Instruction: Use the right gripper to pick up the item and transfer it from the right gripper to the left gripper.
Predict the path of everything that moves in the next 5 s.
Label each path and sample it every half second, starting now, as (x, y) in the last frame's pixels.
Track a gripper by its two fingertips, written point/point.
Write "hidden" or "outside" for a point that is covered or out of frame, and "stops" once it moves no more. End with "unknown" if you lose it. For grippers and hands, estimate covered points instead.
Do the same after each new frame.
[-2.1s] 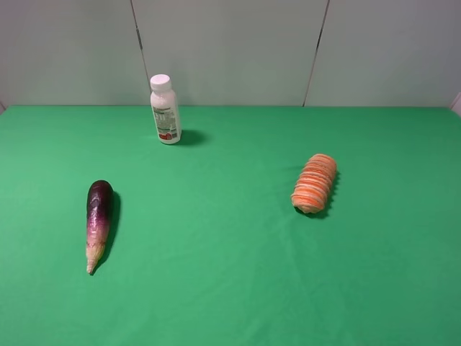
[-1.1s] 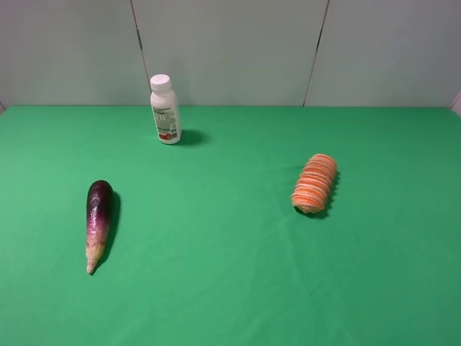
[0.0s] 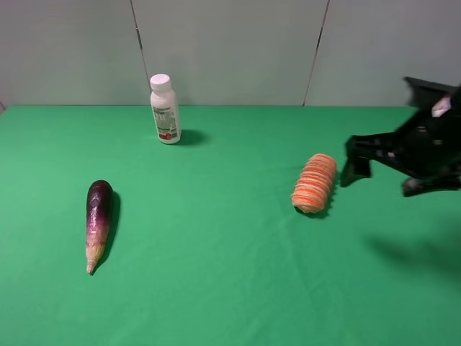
orange ridged bread roll: (314, 183) (314, 183) (314, 183) (314, 183) (314, 183) (315, 172) (306, 161) (284, 156) (243, 158) (235, 149) (235, 148)
right gripper: (344, 185)/(405, 193) (312, 184)/(368, 194) (288, 186)/(338, 197) (293, 193)/(331, 203) (301, 195)/(322, 200) (306, 187)/(319, 189) (309, 181)/(319, 176) (303, 181)/(309, 167) (265, 184)/(272, 168) (257, 177)/(265, 160) (257, 177)/(265, 160)

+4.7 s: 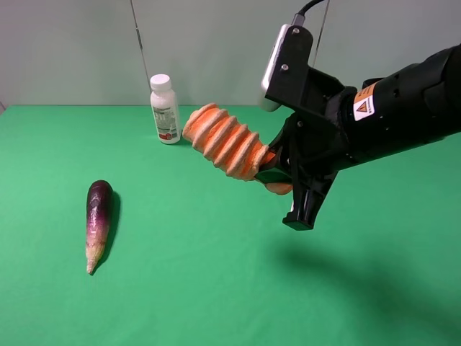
orange ridged bread roll: (234, 147) (236, 149) (238, 151) (238, 150) (231, 136) (232, 137) (233, 140) (233, 144) (232, 147) (233, 148) (238, 150)
left gripper: outside outside (0, 76)/(43, 136) (88, 80)/(100, 145) (126, 85)/(120, 161) (139, 80)/(135, 152) (163, 85)/(161, 152) (191, 94)/(190, 155) (209, 102)/(208, 161) (224, 108)/(222, 166) (228, 118)/(228, 164)
right gripper: (256, 176)/(264, 159) (258, 177)/(265, 160) (259, 179)/(267, 162) (260, 175)/(267, 159) (254, 160)/(261, 145) (256, 161)/(263, 145) (256, 164)/(263, 147) (256, 167)/(262, 149) (254, 170)/(260, 152) stops

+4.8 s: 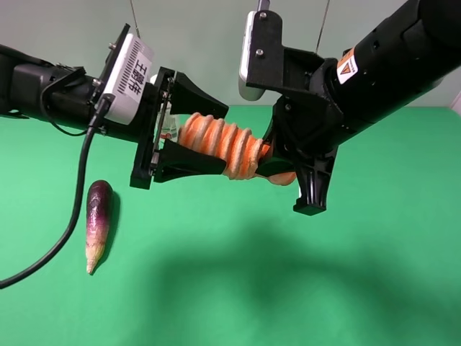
orange ridged bread roll: (235, 149) (244, 152) (244, 147) (244, 144) (246, 140) (247, 134) (249, 129) stops
left gripper: (227, 112)/(225, 167) (230, 132)/(233, 160) (229, 130)/(233, 155) (229, 130)/(233, 154) (229, 126)/(234, 148) (230, 119)/(235, 140) (230, 113)/(236, 132) stops
right gripper: (256, 172)/(261, 154) (259, 173)/(265, 154) (255, 184)/(261, 138) (247, 191)/(256, 126) (276, 172)/(289, 118) (326, 138)/(344, 110) (372, 107)/(395, 103) outside outside outside outside

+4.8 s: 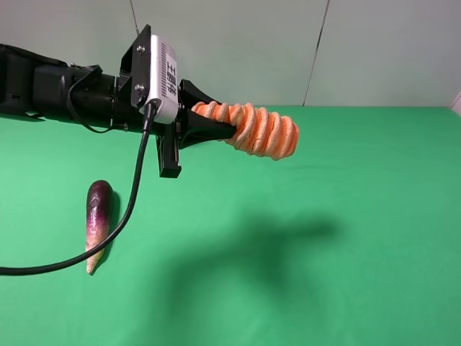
orange ridged bread roll: (246, 130) (246, 130) (243, 129) (240, 129) (228, 128) (191, 115) (143, 106) (99, 125) (65, 125) (72, 126) (80, 127)
left gripper: (229, 113)/(236, 132) (228, 114)/(235, 131) (225, 115)/(232, 131) (222, 115)/(230, 131) (211, 114)/(219, 130) (173, 103)/(182, 117) (124, 99)/(135, 109) (80, 122)/(95, 130) (47, 126)/(63, 131) (58, 128)/(72, 133) (69, 131)/(82, 134)

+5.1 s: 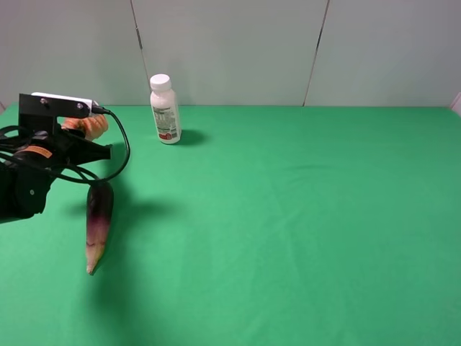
orange ridged bread roll: (81, 128) (69, 120) (88, 135) (89, 152) stops
left gripper: (71, 131)/(84, 134) (58, 124)/(71, 126) (76, 137)/(89, 139) (67, 135)/(111, 142) (57, 114)/(106, 121) (51, 101)/(103, 110) (36, 95)/(77, 107) (11, 87)/(33, 104) outside outside outside

